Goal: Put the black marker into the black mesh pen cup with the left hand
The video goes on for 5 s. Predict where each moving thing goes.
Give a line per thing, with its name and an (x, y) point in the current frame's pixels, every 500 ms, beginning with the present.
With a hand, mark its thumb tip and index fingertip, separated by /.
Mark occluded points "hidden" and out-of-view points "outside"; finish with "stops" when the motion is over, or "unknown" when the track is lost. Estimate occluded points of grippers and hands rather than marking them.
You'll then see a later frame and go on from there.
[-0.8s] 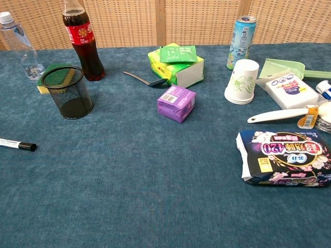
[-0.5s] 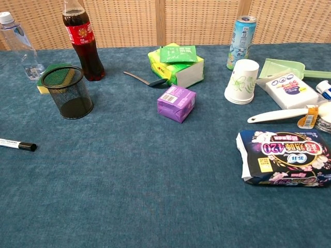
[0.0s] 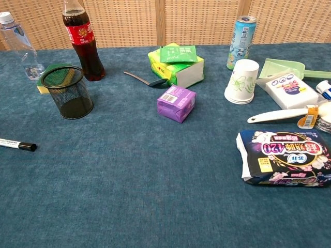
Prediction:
white marker with black cap: (6, 143) (6, 143) (6, 143) (6, 143) (5, 145) (3, 144) (9, 126) (15, 81) (15, 39) (35, 54) (60, 84)
left five-fingered robot hand: outside (0, 132)/(10, 114) (0, 147)/(16, 129) (8, 155)/(27, 136) (14, 156)/(26, 143) (17, 152)/(24, 143) (15, 130)/(20, 121) (11, 104)/(14, 95) outside (14, 29)/(17, 15) (24, 47)/(34, 32)

